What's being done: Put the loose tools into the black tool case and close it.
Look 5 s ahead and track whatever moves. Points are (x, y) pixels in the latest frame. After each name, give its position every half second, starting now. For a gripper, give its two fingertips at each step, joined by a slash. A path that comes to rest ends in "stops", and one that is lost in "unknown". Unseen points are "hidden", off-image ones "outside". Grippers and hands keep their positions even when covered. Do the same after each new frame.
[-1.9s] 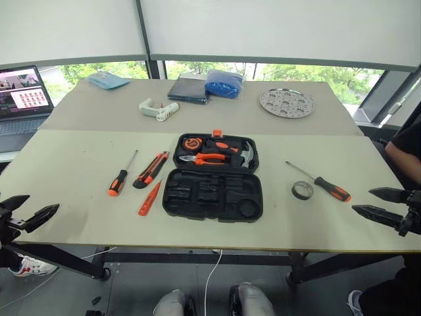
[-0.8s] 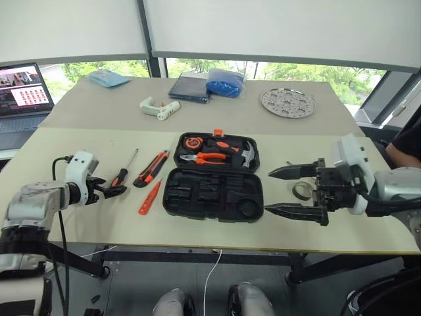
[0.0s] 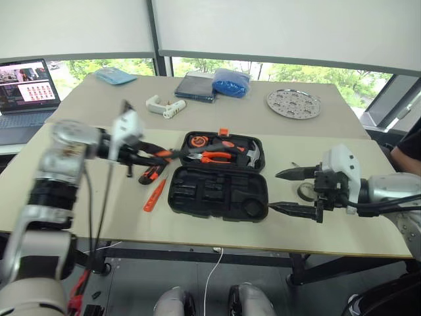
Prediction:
black tool case: (219, 178) (216, 177) (216, 177) (216, 177) (216, 177) (216, 177) (213, 176) (212, 176) stops
black and orange screwdriver: (179, 153) (210, 174) (205, 174) (205, 176) (204, 176) (203, 176) (201, 176) (199, 176) stops
black and orange screwdriver: (328, 184) (324, 183) (324, 183) (324, 183) (324, 183) (324, 183) (321, 181) (305, 180) (268, 181) (232, 181) (225, 182)
orange voltage tester pen: (155, 195) (151, 196) (151, 196) (151, 196) (151, 196) (151, 196) (149, 197) stops
orange and black utility knife: (157, 167) (152, 168) (152, 168) (152, 168) (152, 168) (152, 168) (150, 168) stops
roll of black tape: (308, 192) (304, 190) (304, 190) (304, 190) (304, 190) (304, 190) (301, 188) stops
left gripper: (168, 151)/(167, 163) (192, 174)/(191, 179) (187, 174)/(185, 178) (195, 169)/(193, 174) (202, 172)/(200, 176) (201, 151)/(201, 163) (204, 151)/(204, 177) (198, 161)/(200, 193) (184, 162)/(188, 192) (171, 163)/(175, 191) (170, 160)/(174, 189)
right gripper: (275, 175)/(268, 205) (273, 173)/(264, 203) (271, 172)/(261, 201) (270, 172)/(259, 201) (270, 171)/(258, 200) (304, 179)/(289, 203) (337, 180)/(317, 196) (325, 182)/(308, 194) (288, 180)/(279, 191) (251, 179)/(250, 189) (241, 178)/(243, 189)

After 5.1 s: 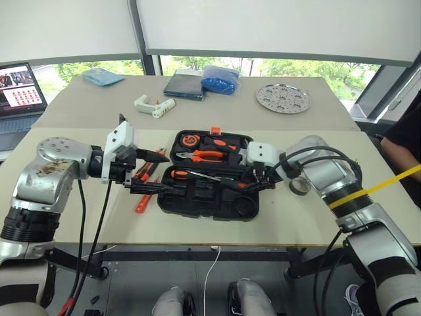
orange voltage tester pen: (146, 197) (146, 197) (146, 197) (146, 197) (146, 197) (147, 196) (149, 195) (151, 194) (147, 197) (150, 196) (134, 172)
left gripper: (170, 160)/(174, 188) (170, 159)/(174, 187) (170, 159)/(173, 187) (169, 158)/(173, 186) (169, 158)/(173, 187) (154, 164)/(161, 190) (118, 178)/(133, 196) (81, 191)/(104, 203) (124, 188)/(146, 197) (146, 196)/(152, 200) (127, 176)/(132, 181)
right gripper: (241, 178)/(242, 189) (233, 172)/(232, 184) (222, 176)/(222, 181) (221, 170)/(221, 174) (221, 177)/(222, 181) (223, 172)/(223, 180) (223, 166)/(220, 184) (224, 161)/(218, 189) (227, 165)/(219, 195) (230, 165)/(221, 194) (236, 184)/(230, 217)

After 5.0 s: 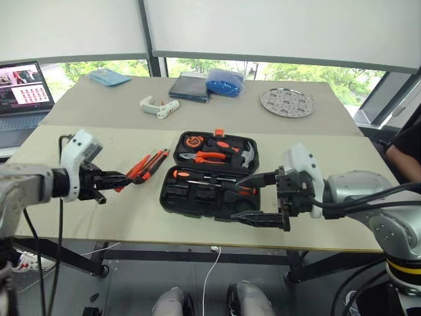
black tool case: (212, 177) (215, 178) (216, 178) (216, 178) (216, 178) (216, 178) (219, 178) (223, 178) (220, 177) (218, 177) (216, 176)
black and orange screwdriver: (200, 176) (203, 177) (203, 177) (203, 177) (203, 177) (203, 177) (207, 176) (210, 176) (208, 176) (205, 175) (203, 174)
black and orange screwdriver: (226, 187) (229, 188) (230, 188) (230, 188) (230, 188) (230, 188) (233, 187) (236, 186) (233, 186) (231, 185) (229, 184)
orange voltage tester pen: (134, 172) (181, 181) (196, 186) (195, 186) (195, 186) (195, 188) (198, 187) (201, 186) (199, 186) (197, 186) (195, 185)
orange and black utility knife: (151, 167) (152, 167) (152, 167) (152, 167) (152, 167) (152, 167) (157, 165) (161, 164) (166, 174) (173, 187) (191, 200)
left gripper: (127, 176)/(132, 181) (167, 177)/(166, 184) (184, 183)/(181, 188) (185, 172)/(181, 190) (196, 174)/(194, 178) (196, 181)/(194, 185) (155, 176)/(164, 184) (114, 171)/(134, 182) (138, 171)/(149, 185) (157, 181)/(158, 196) (182, 196)/(180, 209)
right gripper: (236, 184)/(230, 217) (239, 183)/(231, 216) (243, 181)/(233, 212) (243, 182)/(232, 211) (243, 184)/(232, 213) (245, 182)/(232, 209) (236, 177)/(226, 205) (228, 172)/(220, 201) (232, 179)/(224, 208) (238, 188)/(230, 219) (239, 199)/(233, 232)

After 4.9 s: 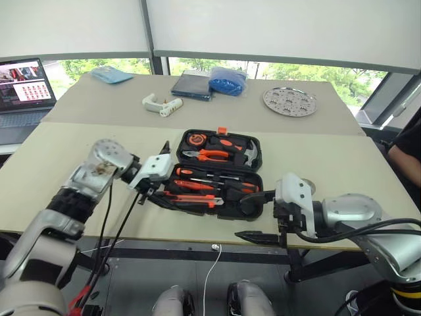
orange and black utility knife: (189, 200) (199, 201) (201, 203) (202, 203) stops
left gripper: (180, 196)/(178, 209) (188, 196)/(186, 206) (187, 192)/(185, 198) (187, 196)/(184, 201) (194, 190)/(191, 194) (204, 193)/(201, 197) (205, 194)/(202, 198) (205, 190)/(202, 194) (205, 194)/(203, 197) (198, 162)/(198, 182) (200, 161)/(194, 190)
right gripper: (239, 200)/(234, 234) (238, 195)/(230, 226) (239, 194)/(230, 224) (240, 192)/(231, 223) (241, 192)/(232, 223) (240, 193)/(232, 223) (242, 195)/(232, 224) (243, 192)/(234, 223) (245, 191)/(235, 219) (284, 189)/(270, 213) (306, 186)/(286, 201)

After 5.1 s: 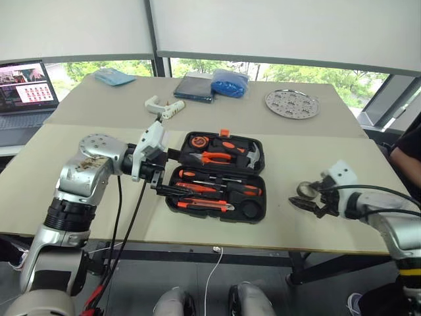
black tool case: (218, 178) (218, 178) (220, 177) (220, 177) (220, 177) (217, 192) (216, 196) (220, 189) (225, 177) (229, 165) (234, 170)
black and orange screwdriver: (206, 176) (206, 176) (207, 176) (207, 176) (207, 176) (203, 192) (202, 196) (205, 191) (209, 184) (212, 177) hidden
black and orange screwdriver: (232, 187) (232, 187) (233, 187) (233, 187) (233, 187) (231, 202) (231, 205) (234, 200) (237, 191) (241, 182) hidden
orange voltage tester pen: (197, 188) (197, 188) (199, 187) (199, 187) (199, 187) (195, 205) (194, 209) (198, 205) (203, 197) (208, 189) hidden
orange and black utility knife: (203, 205) (203, 205) (205, 205) (205, 205) (205, 205) (202, 223) (202, 228) (207, 222) (213, 213) (218, 205) hidden
roll of black tape: (307, 191) (294, 188) (255, 205) (252, 208) (252, 209) (254, 224) (255, 228) (259, 222) (263, 211) (266, 200) hidden
left gripper: (201, 163)/(193, 193) (199, 167)/(195, 199) (198, 176)/(192, 209) (173, 165)/(174, 187) (170, 177)/(170, 184) (165, 200)/(164, 205) (151, 180)/(159, 188) (160, 156)/(171, 163) (171, 147)/(176, 153) (181, 138)/(181, 142) (189, 145)/(187, 149)
right gripper: (309, 186)/(288, 199) (291, 186)/(285, 190) (250, 208)/(244, 214) (263, 192)/(262, 196) (267, 190)/(267, 194) (269, 207)/(269, 211) (283, 182)/(273, 191) (282, 159)/(269, 169) (279, 150)/(271, 157) (276, 141)/(274, 146) (273, 158)/(273, 162)

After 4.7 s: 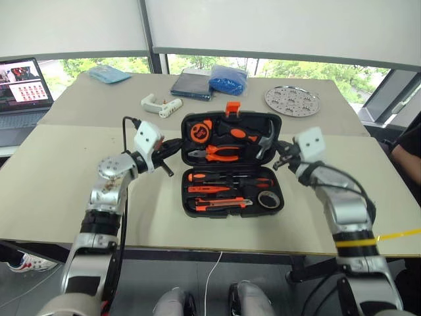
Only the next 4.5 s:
black tool case: (232, 165) (236, 174) (239, 183) (241, 190) (238, 190) (237, 190) (238, 190) (237, 189) (233, 188) (228, 187)
left gripper: (184, 140)/(182, 145) (192, 148)/(190, 152) (200, 156)/(198, 160) (204, 168)/(203, 171) (214, 180)/(212, 184) (236, 176)/(234, 180) stops
right gripper: (276, 143)/(276, 147) (272, 168)/(271, 172) (267, 194)/(266, 198) (266, 210)/(265, 213) (274, 193)/(273, 197) (272, 196)/(272, 199) (274, 206)/(274, 210) (268, 206)/(267, 209) (263, 204)/(261, 207) (259, 200)/(257, 204)

